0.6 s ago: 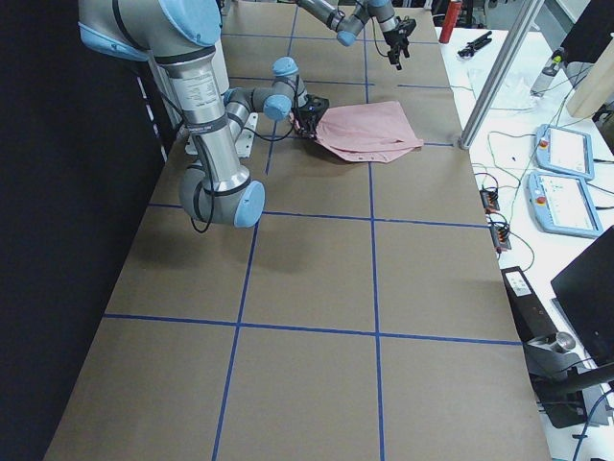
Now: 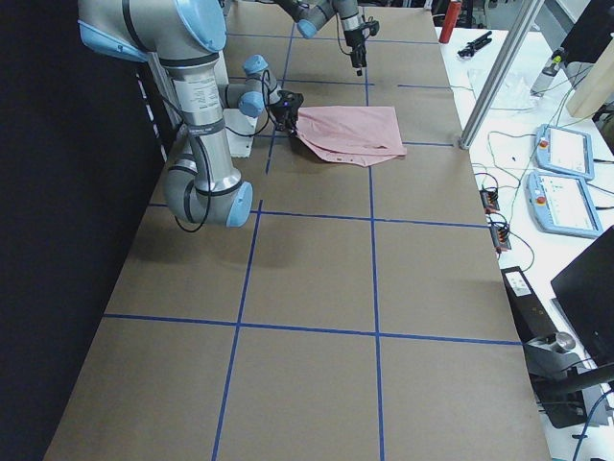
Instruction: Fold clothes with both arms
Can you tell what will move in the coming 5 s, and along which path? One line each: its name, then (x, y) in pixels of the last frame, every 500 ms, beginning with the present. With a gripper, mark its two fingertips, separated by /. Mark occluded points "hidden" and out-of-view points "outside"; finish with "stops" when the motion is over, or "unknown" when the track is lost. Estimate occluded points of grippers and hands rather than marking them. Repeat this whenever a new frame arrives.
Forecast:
pink cloth: (350, 134) (350, 134) (350, 134) (350, 134) (350, 134) (350, 134) (350, 134) (346, 134) (335, 134) (323, 134) (321, 134)
robot's left gripper: (366, 69)/(361, 77) (309, 91)/(308, 97) (288, 104)/(288, 110) (284, 109)/(284, 114) (282, 111)/(282, 115) (281, 113)/(281, 115) (281, 114)/(281, 115) (279, 103)/(279, 103) (268, 67)/(268, 67) (280, 70)/(280, 70) (306, 78)/(306, 78)
robot's right gripper: (297, 134)/(296, 135) (297, 134)/(296, 134) (297, 134)/(296, 135) (297, 134)/(296, 135) (296, 135)/(296, 136) (296, 135)/(296, 136) (296, 135)/(296, 136) (295, 134)/(294, 135) (281, 117)/(280, 118) (283, 118)/(283, 119) (310, 124)/(310, 125)

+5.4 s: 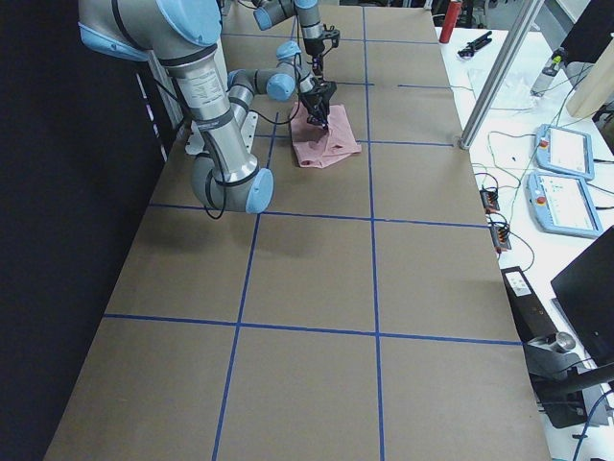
robot's left gripper: (320, 84)/(320, 84) (344, 90)/(344, 91) (369, 76)/(366, 85) (364, 68)/(359, 79) (367, 39)/(358, 51) (370, 4)/(361, 16) outside/(352, 4) outside/(339, 4) stops
robot's right gripper: (326, 129)/(326, 130) (354, 139)/(353, 141) (384, 134)/(377, 147) (382, 142)/(377, 157) (369, 190)/(374, 207) (346, 265)/(353, 290) (312, 299)/(313, 331) (300, 301)/(299, 335) (302, 300)/(302, 334) stops

